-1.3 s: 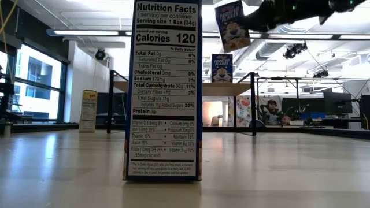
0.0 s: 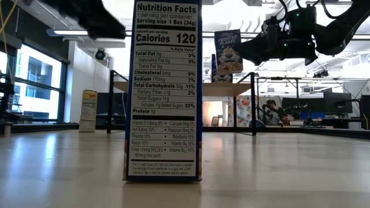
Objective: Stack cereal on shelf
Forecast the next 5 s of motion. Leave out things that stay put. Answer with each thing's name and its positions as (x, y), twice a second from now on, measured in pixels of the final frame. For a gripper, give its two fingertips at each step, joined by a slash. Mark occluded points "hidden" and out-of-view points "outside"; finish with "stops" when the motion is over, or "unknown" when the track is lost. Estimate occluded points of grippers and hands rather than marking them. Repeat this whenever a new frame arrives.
blue Frosted Flakes box: (228, 52) (229, 52) (230, 52) (230, 51) (231, 51) (230, 48) (229, 48) (227, 55) (225, 62) (226, 64) (226, 65)
robot's left gripper: (125, 38)/(125, 31) (112, 50)/(108, 43) (106, 61)/(101, 54) (105, 62)/(99, 57) stops
robot's right gripper: (233, 47)/(232, 51) (234, 45)/(232, 49) (235, 46)/(234, 50) (235, 46)/(234, 51) (235, 46)/(234, 50) (235, 45)/(234, 49) (233, 44)/(231, 48) (233, 48)/(230, 52) (228, 59)/(227, 63) (230, 61)/(229, 65) (230, 62)/(229, 65)

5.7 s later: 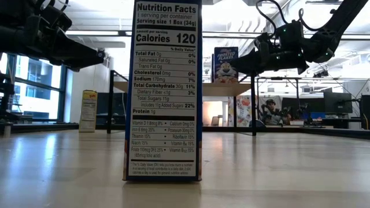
robot's right gripper: (230, 62)/(229, 66) (232, 60)/(231, 65) (235, 61)/(235, 66) (236, 64)/(236, 69) (237, 65)/(238, 72) (233, 56)/(234, 64) (227, 58)/(230, 65) (226, 54)/(229, 62) (230, 30)/(231, 40) (227, 8)/(226, 19) outside/(225, 9)

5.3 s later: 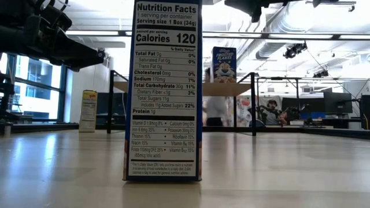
robot's left gripper: (105, 61)/(99, 55) (106, 62)/(103, 60) (107, 48)/(105, 38) outside (87, 20)/(95, 11) (90, 16)/(100, 9) (96, 14)/(107, 7) (88, 45)/(102, 41) (93, 58)/(106, 56) (84, 60)/(99, 59) (84, 60)/(99, 59)
robot's right gripper: outside/(225, 2) outside outside outside/(228, 4) outside/(229, 6) outside/(229, 9) (231, 3)/(231, 14) (232, 6)/(232, 17) (233, 9)/(233, 19) (233, 24)/(234, 32) (239, 35)/(238, 43)

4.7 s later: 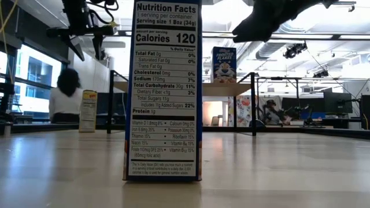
robot's left gripper: (84, 60)/(99, 60) (85, 60)/(99, 59) (85, 60)/(99, 59) (85, 60)/(99, 59) (85, 60)/(99, 59) (85, 61)/(100, 60) (85, 61)/(100, 60) (84, 64)/(99, 63) (85, 74)/(101, 75) (79, 82)/(101, 83) (75, 94)/(98, 94)
robot's right gripper: (233, 33)/(234, 40) (247, 31)/(244, 40) (269, 29)/(263, 38) (279, 45)/(272, 55) (281, 56)/(274, 65) (279, 67)/(274, 74) stops

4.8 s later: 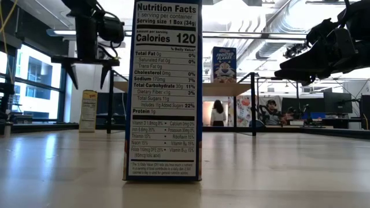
yellow cereal box: (88, 111) (88, 111) (88, 110) (88, 101) (88, 77) (98, 49) (113, 31) (139, 30) hidden hidden hidden
robot's left gripper: (78, 88)/(100, 89) (77, 98)/(99, 97) (82, 100)/(94, 99) (84, 93)/(94, 92) (78, 68)/(87, 65) (80, 42)/(87, 39) (106, 23)/(110, 17) (132, 27)/(135, 21) (158, 35)/(160, 31) (168, 38)/(168, 36) (174, 44)/(173, 42)

